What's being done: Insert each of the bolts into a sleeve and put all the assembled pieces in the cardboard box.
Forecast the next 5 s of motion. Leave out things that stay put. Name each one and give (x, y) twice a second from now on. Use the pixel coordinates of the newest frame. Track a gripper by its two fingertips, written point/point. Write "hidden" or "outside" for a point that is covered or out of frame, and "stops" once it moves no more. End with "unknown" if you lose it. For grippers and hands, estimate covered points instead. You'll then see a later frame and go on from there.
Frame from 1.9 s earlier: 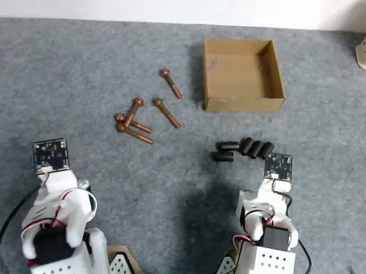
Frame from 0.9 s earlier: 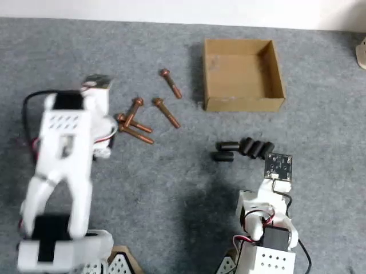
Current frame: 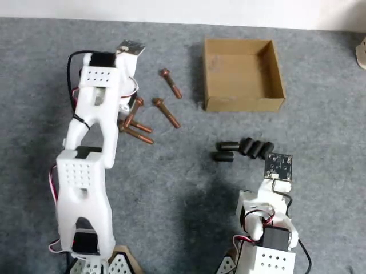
copper bolt: (134, 112) (134, 112) (138, 113) (142, 114) hidden hidden (112, 160) (117, 165) (123, 172) stops
copper bolt: (135, 134) (135, 134) (135, 134) (135, 134) (135, 134) (131, 149) (131, 154) (130, 165) (129, 178) stops
copper bolt: (133, 123) (133, 123) (133, 123) (133, 124) (133, 126) (126, 140) (125, 143) hidden hidden (125, 143) (125, 143)
left gripper: (119, 113)/(132, 117) (125, 115)/(149, 124) (132, 115)/(150, 125) (138, 116)/(147, 120) (134, 115)/(141, 118) (117, 132)/(124, 134) (110, 152)/(118, 156) (114, 161)/(122, 166) (119, 167)/(128, 173) (114, 158)/(125, 166) (118, 158)/(131, 167)

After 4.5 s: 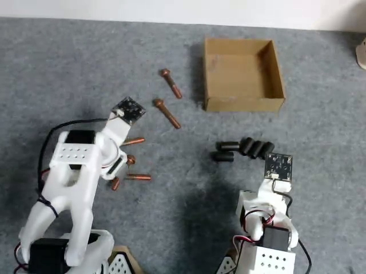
left gripper: (114, 158)/(125, 166) (118, 158)/(131, 167) (117, 161)/(131, 167) (115, 164)/(124, 167) (115, 165)/(124, 166) (115, 165)/(125, 165) (114, 170)/(126, 170) stops
right gripper: (250, 197)/(256, 198) (250, 197)/(256, 198) (250, 197)/(256, 198) (250, 197)/(256, 198) (250, 197)/(256, 198) (250, 197)/(256, 198) (250, 197)/(256, 198) (249, 188)/(255, 189) (248, 177)/(255, 177) (247, 167)/(255, 166) (237, 159)/(257, 161)

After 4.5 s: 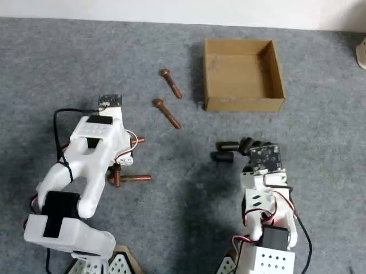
copper bolt: (117, 169) (117, 169) (117, 169) (117, 169) (117, 169) (117, 169) (117, 171) (116, 174) (122, 167) (138, 143) (153, 120)
black sleeve: (246, 146) hidden hidden (246, 146) (246, 146) hidden hidden hidden hidden hidden (220, 148)
black sleeve: (229, 146) (229, 146) (229, 146) (229, 146) (229, 146) (226, 148) (223, 148) stops
left gripper: (113, 169)/(121, 169) (113, 169)/(121, 169) (113, 169)/(121, 169) (113, 169)/(121, 169) (113, 169)/(121, 169) (113, 169)/(121, 169) (113, 170)/(121, 170) (112, 171)/(121, 171) (118, 164)/(127, 164) (134, 142)/(142, 142) (149, 121)/(158, 120)
right gripper: (247, 167)/(255, 166) (237, 159)/(257, 161) (227, 151)/(259, 156) (227, 145)/(257, 152) (234, 144)/(254, 151) (237, 147)/(253, 152) (238, 151)/(253, 152) (241, 153)/(255, 153) (238, 153)/(251, 153) (225, 151)/(239, 150) (213, 148)/(227, 147)

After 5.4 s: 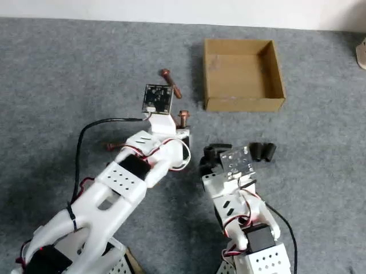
copper bolt: (183, 127) (161, 99) (175, 108) (180, 116) (184, 131) (190, 150) (204, 159) (214, 144) (218, 119) hidden hidden
black sleeve: (209, 155) (206, 146) (193, 150) (189, 152) hidden (192, 161) (204, 162) (214, 148) (218, 122) hidden hidden
left gripper: (179, 128)/(188, 129) (157, 99)/(166, 96) (171, 107)/(181, 105) (177, 114)/(186, 113) (180, 131)/(191, 129) (174, 144)/(196, 146) (143, 156)/(179, 155) (127, 163)/(166, 159) (127, 165)/(165, 162) stops
right gripper: (203, 159)/(216, 154) (200, 150)/(213, 146) (187, 155)/(200, 150) (183, 157)/(196, 151) (183, 157)/(196, 151) (185, 162)/(198, 156) (197, 163)/(211, 159) (207, 148)/(221, 144) (212, 124)/(225, 120) (214, 108)/(228, 105) (215, 98)/(231, 95)

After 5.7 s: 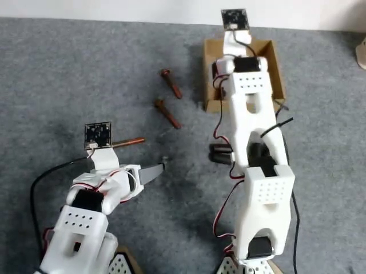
left gripper: (127, 167)/(165, 165) (127, 167)/(165, 165) (127, 167)/(165, 165) (127, 167)/(165, 165) (127, 167)/(165, 165) (127, 167)/(165, 165) (127, 167)/(165, 165) (119, 164)/(140, 138) (114, 183)/(124, 150) (111, 193)/(118, 168) (112, 190)/(116, 175)
right gripper: (216, 83)/(234, 81) (236, 98)/(254, 98) (252, 117)/(268, 119) (250, 148)/(266, 150) (249, 152)/(265, 153) stops

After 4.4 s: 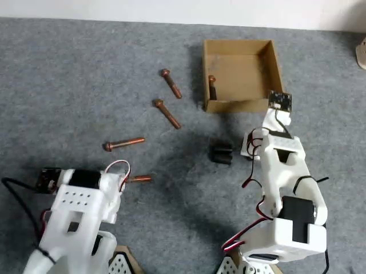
copper bolt: (130, 180) (130, 180) (130, 183) (132, 187) (129, 194) (122, 135) (134, 128) (149, 130) (165, 132) (174, 135) (174, 139)
left gripper: (111, 194)/(118, 167) (112, 191)/(116, 173) (118, 189)/(118, 179) (124, 193)/(121, 184) (121, 194)/(124, 187) (116, 135)/(121, 128) (129, 124)/(138, 124) (144, 125)/(153, 125) (158, 126)/(168, 126) (166, 128)/(176, 128) (166, 131)/(176, 131)
right gripper: (250, 153)/(263, 155) (250, 153)/(263, 155) (250, 153)/(263, 155) (250, 153)/(263, 155) (250, 153)/(263, 155) (250, 153)/(263, 155) (241, 176)/(254, 176) (220, 170)/(234, 168) (200, 164)/(214, 159) (187, 158)/(201, 152) (186, 155)/(201, 147)

